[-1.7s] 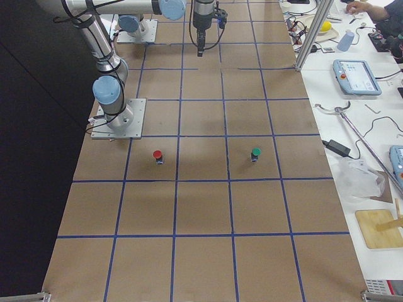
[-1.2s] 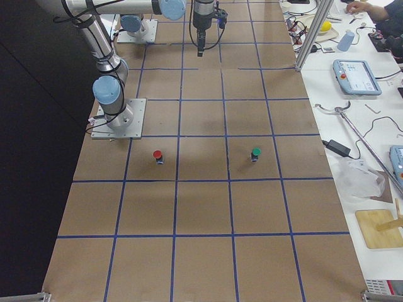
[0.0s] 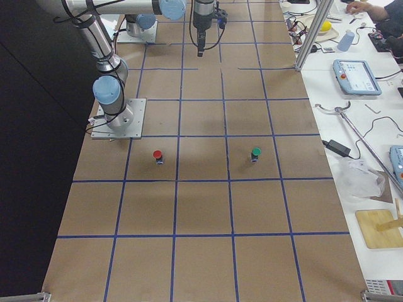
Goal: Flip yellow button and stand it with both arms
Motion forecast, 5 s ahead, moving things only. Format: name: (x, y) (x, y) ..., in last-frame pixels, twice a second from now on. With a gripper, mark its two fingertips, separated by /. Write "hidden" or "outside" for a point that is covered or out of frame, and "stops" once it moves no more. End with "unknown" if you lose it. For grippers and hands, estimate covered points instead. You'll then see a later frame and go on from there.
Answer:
robot's left gripper: outside/(210, 5) (214, 4)/(209, 9) (213, 7)/(209, 10) (214, 7)/(211, 9) (213, 11)/(211, 11) (212, 11)/(210, 9) (212, 1)/outside outside stops
robot's right gripper: (200, 44)/(200, 56) (200, 44)/(199, 56) (200, 44)/(199, 56) (200, 44)/(200, 56) (203, 36)/(201, 50) (209, 26)/(203, 41) (218, 18)/(207, 33) (224, 6)/(209, 19) outside/(211, 7) outside/(205, 7) outside/(204, 4)

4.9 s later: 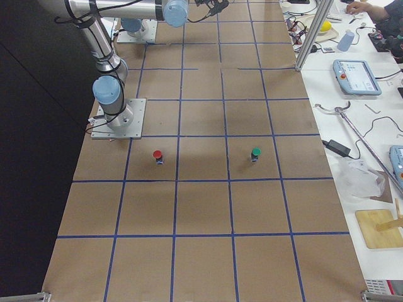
yellow push button: hidden hidden hidden hidden hidden (218, 28) (212, 68) (209, 95) (208, 114) (207, 132) (207, 142)
robot's left gripper: outside outside outside outside outside (210, 7)/outside (212, 2)/(213, 2) outside outside stops
robot's right gripper: outside/(204, 4) outside/(205, 3) outside/(209, 0) outside/(210, 0) outside/(219, 5) (227, 22)/(221, 29) (217, 66)/(215, 73) (215, 98)/(216, 104) (213, 116)/(216, 122) (209, 127)/(213, 133) (207, 140)/(212, 146)

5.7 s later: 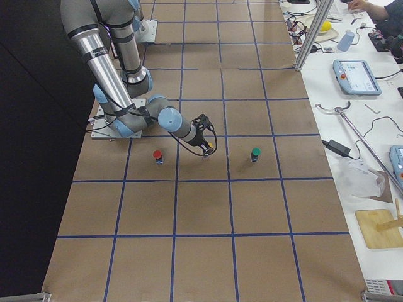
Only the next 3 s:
robot's right gripper: (207, 144)/(211, 150) (207, 145)/(211, 150) (206, 145)/(211, 152) (200, 143)/(207, 157) (197, 122)/(200, 138) (204, 87)/(204, 104) (202, 54)/(200, 69)

